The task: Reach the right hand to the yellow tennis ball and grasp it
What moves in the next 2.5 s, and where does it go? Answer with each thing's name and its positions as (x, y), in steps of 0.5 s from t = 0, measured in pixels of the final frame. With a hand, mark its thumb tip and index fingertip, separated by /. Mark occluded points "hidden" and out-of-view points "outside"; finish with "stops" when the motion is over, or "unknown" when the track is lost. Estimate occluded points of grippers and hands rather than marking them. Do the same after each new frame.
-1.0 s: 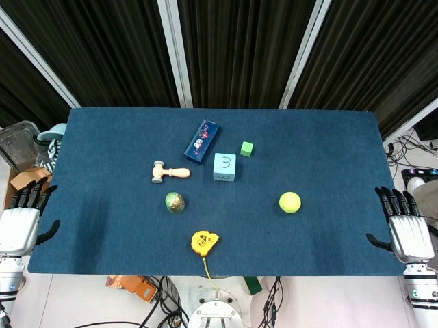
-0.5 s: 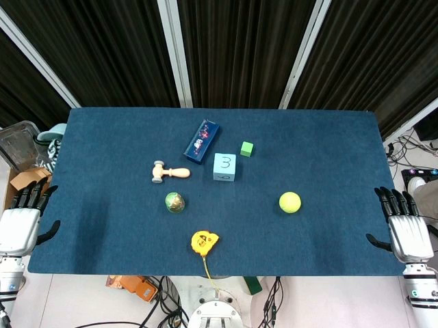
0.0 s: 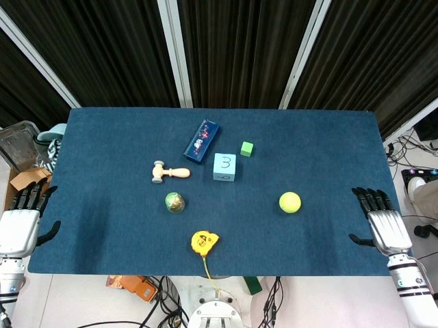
yellow tennis ball: (289, 202) (289, 202) (289, 202) (289, 202) (290, 188) (290, 156)
right robot hand: (350, 235)/(352, 189) (327, 217)/(322, 174) (306, 213)/(298, 172) (288, 215)/(278, 178) (285, 199)/(280, 175) (282, 166)/(281, 146)

